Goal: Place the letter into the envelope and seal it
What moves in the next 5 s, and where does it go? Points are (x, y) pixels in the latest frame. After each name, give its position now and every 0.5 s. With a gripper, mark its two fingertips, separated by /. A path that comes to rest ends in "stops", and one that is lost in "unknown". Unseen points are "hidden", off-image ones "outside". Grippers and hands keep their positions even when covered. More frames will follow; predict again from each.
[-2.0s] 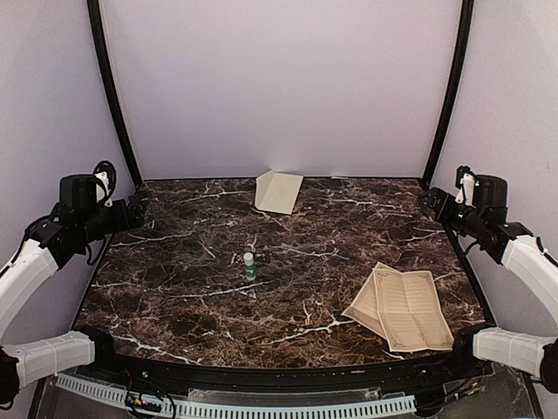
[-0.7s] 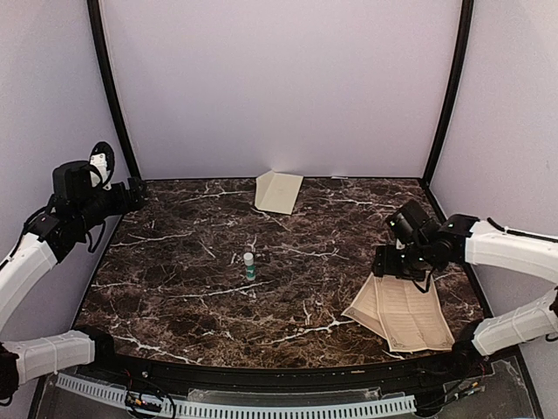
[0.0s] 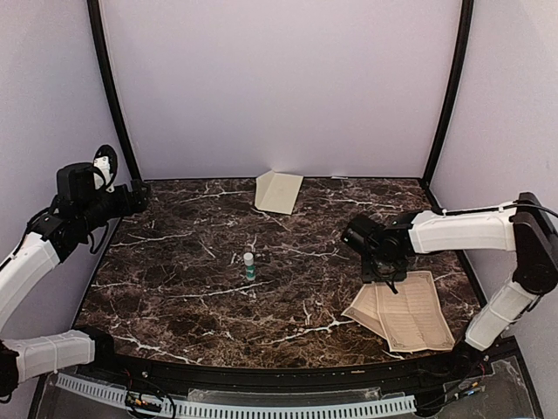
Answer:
beige creased letter sheet: (412, 311) (412, 311) (413, 311) (402, 304) (355, 249) (329, 231) (321, 233) (320, 235) (318, 236) (321, 237) (325, 237)
robot's left gripper: (118, 193)/(149, 187) (120, 194)/(151, 188) (120, 195)/(151, 189) (141, 196)/(169, 193) (240, 218)/(266, 222) (289, 217)/(321, 217) (293, 209)/(332, 210) (296, 216)/(322, 218) (296, 219)/(311, 221) (300, 220)/(313, 222) (299, 222)/(319, 225)
robot's right gripper: (371, 273)/(391, 272) (371, 277)/(386, 274) (382, 273)/(383, 273) (380, 249)/(380, 249) (346, 189)/(346, 189) (324, 168)/(324, 168) (316, 175)/(316, 175) (320, 178)/(320, 178) (319, 182)/(319, 182) (323, 182)/(323, 182) (326, 184)/(326, 184)

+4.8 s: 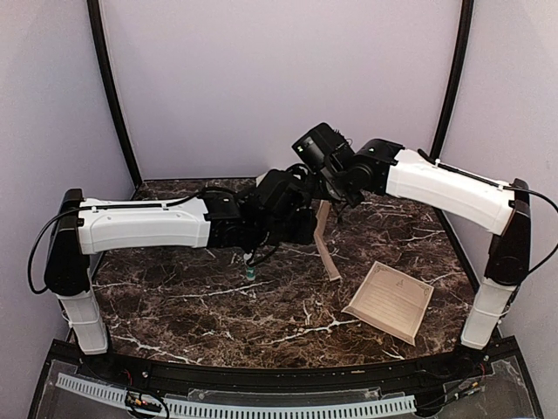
beige creased letter sheet: (324, 237) (327, 238) (329, 240) (327, 238) (303, 248) (278, 257) (273, 253) (270, 251) (271, 247) (277, 238) (281, 221)
robot's left gripper: (299, 222)/(316, 224) (301, 224)/(327, 226) (309, 234)/(321, 235) (313, 236)/(314, 236) (299, 241)/(299, 242) (265, 229)/(265, 229) (262, 219)/(263, 219) (257, 216)/(258, 216) (260, 223)/(260, 223) (251, 227)/(263, 224) (214, 227)/(230, 228)
robot's right gripper: (325, 184)/(325, 184) (328, 185)/(328, 185) (328, 186)/(328, 186) (322, 186)/(333, 187) (337, 151)/(369, 164) (344, 190)/(362, 186) (331, 228)/(341, 207) (292, 266)/(314, 233) (288, 248)/(307, 230) (301, 219)/(301, 219) (315, 199)/(315, 199)

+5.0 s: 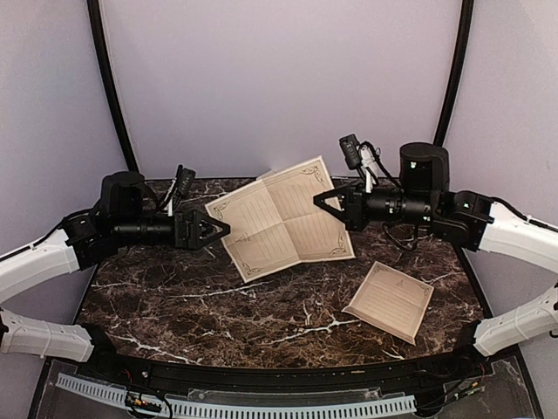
beige creased letter sheet: (281, 221) (278, 214) (277, 221) (273, 228) (272, 228) (259, 236) (252, 230) (269, 203) (282, 178) (279, 197) (288, 197)
robot's left gripper: (212, 228)/(229, 229) (223, 237)/(229, 233) (235, 241)/(235, 240) (235, 239)/(235, 239) (235, 240)/(235, 240) (236, 241)/(236, 241) (237, 230)/(237, 229) (241, 193)/(241, 193) (245, 194)/(245, 194) (246, 200)/(246, 200) (249, 203)/(248, 203)
robot's right gripper: (315, 199)/(315, 199) (319, 190)/(319, 190) (313, 197)/(316, 196) (323, 184)/(346, 182) (349, 187)/(373, 194) (329, 230)/(351, 229) (326, 238)/(348, 238) (314, 236)/(333, 239) (317, 209)/(328, 213) (323, 203)/(331, 207) (330, 204)/(329, 203)

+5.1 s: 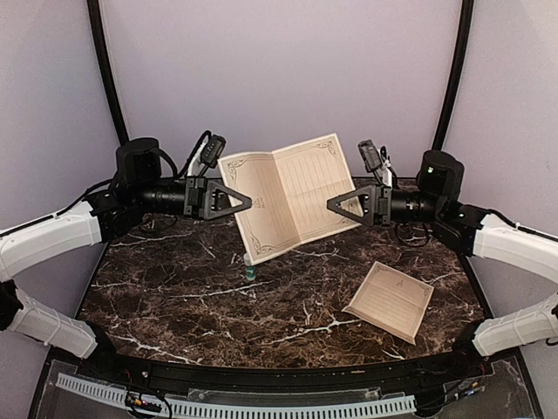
beige creased letter sheet: (289, 196) (286, 198) (272, 201) (264, 200) (265, 196) (266, 195) (268, 199) (270, 202) (282, 194) (287, 189) (284, 188)
robot's left gripper: (250, 204)/(250, 204) (254, 205)/(253, 205) (255, 206)/(255, 206) (254, 203)/(254, 203) (252, 204)/(252, 204) (248, 204)/(248, 204) (248, 207)/(248, 207) (250, 211)/(249, 210) (239, 199)/(223, 204) (256, 215)/(250, 220) (265, 216)/(262, 219)
robot's right gripper: (328, 206)/(327, 204) (319, 215)/(314, 208) (299, 218)/(294, 209) (290, 207)/(289, 200) (317, 182)/(319, 173) (305, 206)/(307, 197) (299, 203)/(298, 198) (295, 198)/(295, 198) (312, 188)/(312, 188) (312, 186)/(312, 186) (310, 182)/(310, 182)

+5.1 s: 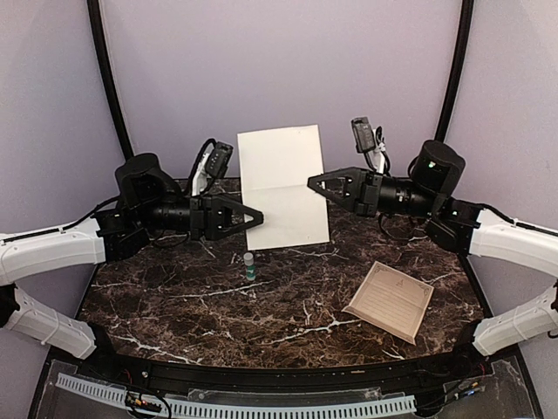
beige creased letter sheet: (283, 188) (285, 202) (288, 206) (289, 201) (283, 209) (275, 231) (275, 237) (275, 241) (276, 243) (276, 243) (273, 249)
robot's left gripper: (265, 216)/(262, 218) (265, 212)/(265, 213) (270, 229)/(270, 229) (259, 216)/(259, 220) (252, 222)/(252, 223) (254, 229)/(254, 229) (255, 233)/(255, 233) (255, 235)/(255, 235) (255, 236)/(254, 236) (256, 233)/(254, 238) (242, 203)/(240, 224)
robot's right gripper: (309, 182)/(309, 182) (308, 185)/(308, 184) (307, 185)/(308, 183) (308, 178)/(308, 178) (311, 177)/(313, 177) (329, 170)/(346, 170) (288, 219)/(300, 208) (285, 227)/(293, 219) (281, 227)/(284, 224) (282, 226)/(282, 226) (276, 238)/(276, 238)

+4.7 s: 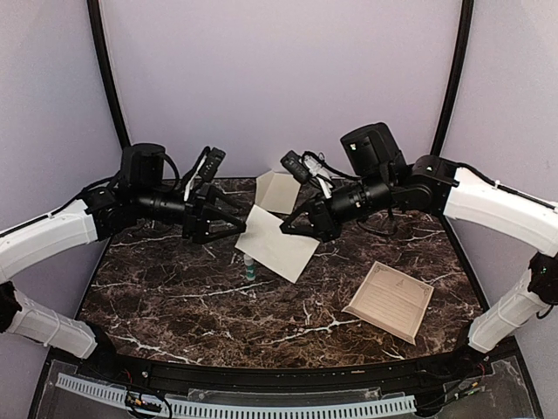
beige creased letter sheet: (277, 244) (270, 254) (263, 262) (263, 259) (261, 252) (260, 246) (260, 245) (261, 249) stops
robot's left gripper: (244, 211)/(244, 227) (250, 220)/(246, 238) (253, 238)/(250, 243) (252, 242)/(252, 242) (246, 230)/(246, 230) (246, 225)/(246, 225) (246, 224)/(245, 224) (247, 219)/(242, 226) (243, 217)/(240, 220) (242, 220)/(241, 220) (240, 216)/(239, 216)
robot's right gripper: (281, 229)/(281, 229) (271, 245)/(271, 245) (266, 247)/(266, 247) (266, 247)/(266, 246) (279, 232)/(289, 219) (276, 226)/(282, 218) (278, 230)/(281, 227) (281, 227)/(281, 227) (282, 234)/(282, 234) (282, 234)/(282, 234) (285, 233)/(287, 230)

